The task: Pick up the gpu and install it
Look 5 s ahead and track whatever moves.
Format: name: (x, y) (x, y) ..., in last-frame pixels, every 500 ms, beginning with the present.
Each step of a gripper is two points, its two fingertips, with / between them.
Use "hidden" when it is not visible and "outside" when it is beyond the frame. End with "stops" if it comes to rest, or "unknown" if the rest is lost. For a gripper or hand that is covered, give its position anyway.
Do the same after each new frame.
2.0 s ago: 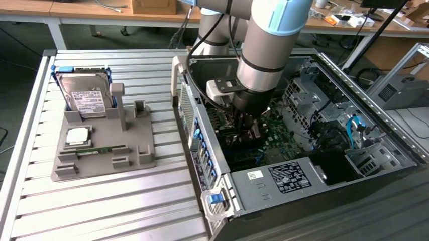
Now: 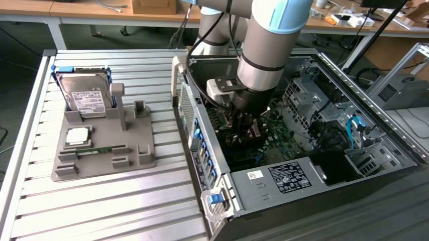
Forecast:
gripper: (234, 134)/(239, 145) (236, 126)/(241, 136) (238, 124)/(239, 127) (243, 124)/(243, 124) (250, 124)/(250, 124) (257, 123)/(257, 123) (265, 122)/(265, 123) (268, 122)/(268, 122) (268, 122)/(268, 122) (268, 122)/(268, 122) (261, 123)/(261, 123)

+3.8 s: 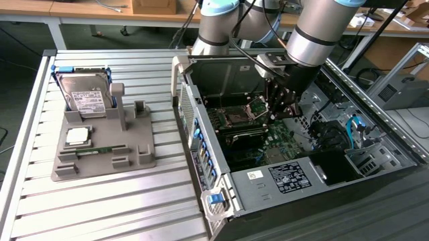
gripper: (268, 122)/(268, 122) (268, 122)/(268, 122) (264, 123)/(264, 123) (255, 124)/(255, 124) (245, 126)/(245, 127) (236, 129)/(236, 129) (230, 131)/(230, 131) (226, 133)/(226, 133) (224, 134)/(224, 135) stops

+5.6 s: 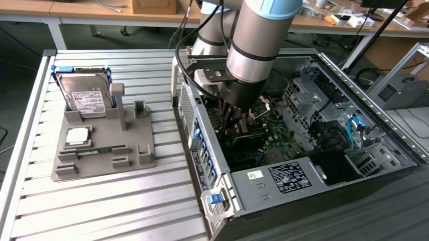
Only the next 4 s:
gripper: (223, 138)/(223, 138) (223, 139)/(223, 139) (223, 138)/(223, 138) (226, 133)/(226, 133) (235, 132)/(235, 132) (244, 131)/(244, 131) (254, 129)/(254, 129) (263, 128)/(263, 128) (272, 126)/(273, 127)

